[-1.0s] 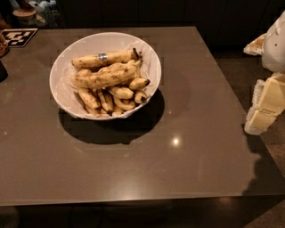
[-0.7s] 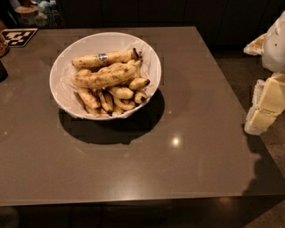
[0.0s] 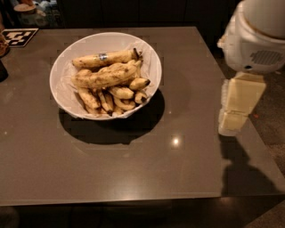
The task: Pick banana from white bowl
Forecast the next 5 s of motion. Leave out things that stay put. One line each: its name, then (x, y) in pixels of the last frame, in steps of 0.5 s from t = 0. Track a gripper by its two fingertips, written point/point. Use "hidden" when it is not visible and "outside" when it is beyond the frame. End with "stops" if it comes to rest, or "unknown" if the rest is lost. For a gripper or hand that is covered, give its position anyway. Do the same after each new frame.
robot gripper: (227, 134)/(219, 45) (206, 130)/(197, 43) (193, 122)/(183, 36) (173, 113)/(164, 29) (155, 106)/(147, 24) (137, 99)/(129, 20) (127, 100)/(119, 26) (123, 101)/(114, 32) (116, 97)/(110, 32) (113, 100)/(109, 38) (112, 106)/(110, 47)

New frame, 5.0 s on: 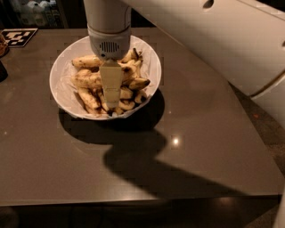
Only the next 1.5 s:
brown-spotted yellow banana: (105, 77) (104, 78) (104, 78) (108, 71)
robot gripper: (112, 106)/(110, 47) (114, 99)/(112, 64) (114, 96)/(113, 71) (121, 87)/(120, 63)

